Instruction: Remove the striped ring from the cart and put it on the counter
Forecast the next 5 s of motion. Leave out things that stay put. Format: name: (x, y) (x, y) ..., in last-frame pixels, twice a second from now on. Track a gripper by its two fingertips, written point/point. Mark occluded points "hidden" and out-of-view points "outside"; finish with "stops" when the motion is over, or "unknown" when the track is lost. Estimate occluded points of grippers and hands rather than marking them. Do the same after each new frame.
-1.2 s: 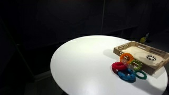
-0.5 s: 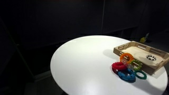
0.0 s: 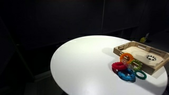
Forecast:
gripper: outside outside (168, 34)/(160, 38) (161, 42)/(152, 46) (160, 42)/(152, 46) (160, 44)/(151, 47) (156, 50)/(148, 52) (152, 54)/(144, 57) (150, 57)/(142, 59) (150, 58)/(141, 60) (149, 59)/(141, 60)

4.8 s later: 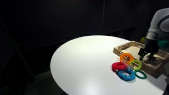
black and white striped ring: (151, 58) (150, 58) (146, 58) (146, 57) (145, 56) (144, 54) (144, 55) (144, 57) (144, 60) (140, 62) (139, 68)
lime green ring: (135, 65) (135, 65) (133, 66) stops
gripper: (150, 59)/(141, 60) (148, 59)/(142, 60) (145, 59)/(143, 59) (144, 57)/(142, 57) (143, 54)/(142, 54) (142, 52)/(141, 53) (143, 57)/(142, 58) (147, 60)/(146, 61) (145, 62)/(144, 63) (139, 63)/(138, 64) (139, 62)/(136, 66)

